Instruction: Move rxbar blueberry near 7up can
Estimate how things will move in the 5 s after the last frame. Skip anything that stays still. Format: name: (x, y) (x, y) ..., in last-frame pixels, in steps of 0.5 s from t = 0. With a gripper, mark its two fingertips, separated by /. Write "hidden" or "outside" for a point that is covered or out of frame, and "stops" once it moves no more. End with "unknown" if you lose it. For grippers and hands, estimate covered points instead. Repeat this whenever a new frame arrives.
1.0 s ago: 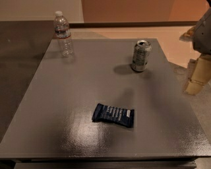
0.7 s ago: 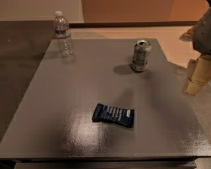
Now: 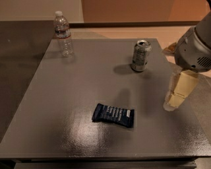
dark blue snack bar: (113, 116) (113, 116) (113, 116) (113, 116) (113, 116) (113, 116) (113, 116) (113, 114) (113, 111) (122, 98) (131, 83)
robot gripper: (167, 109)/(162, 52) (151, 120)/(147, 63) (138, 129)/(136, 73) (133, 134)/(131, 80) (128, 140)/(126, 86) (123, 138)/(121, 91) (119, 133)/(119, 93) (116, 123)/(117, 97) (116, 117)/(116, 101) (125, 103)/(127, 90) (134, 87)/(136, 77)

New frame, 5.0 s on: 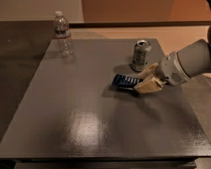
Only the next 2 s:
dark blue snack bar: (131, 83) (136, 74) (138, 74) (138, 77) (138, 81)
robot gripper: (134, 87)/(136, 77) (140, 79)/(142, 69) (142, 77)/(144, 67) (141, 79)/(144, 68) (140, 81)/(144, 68)

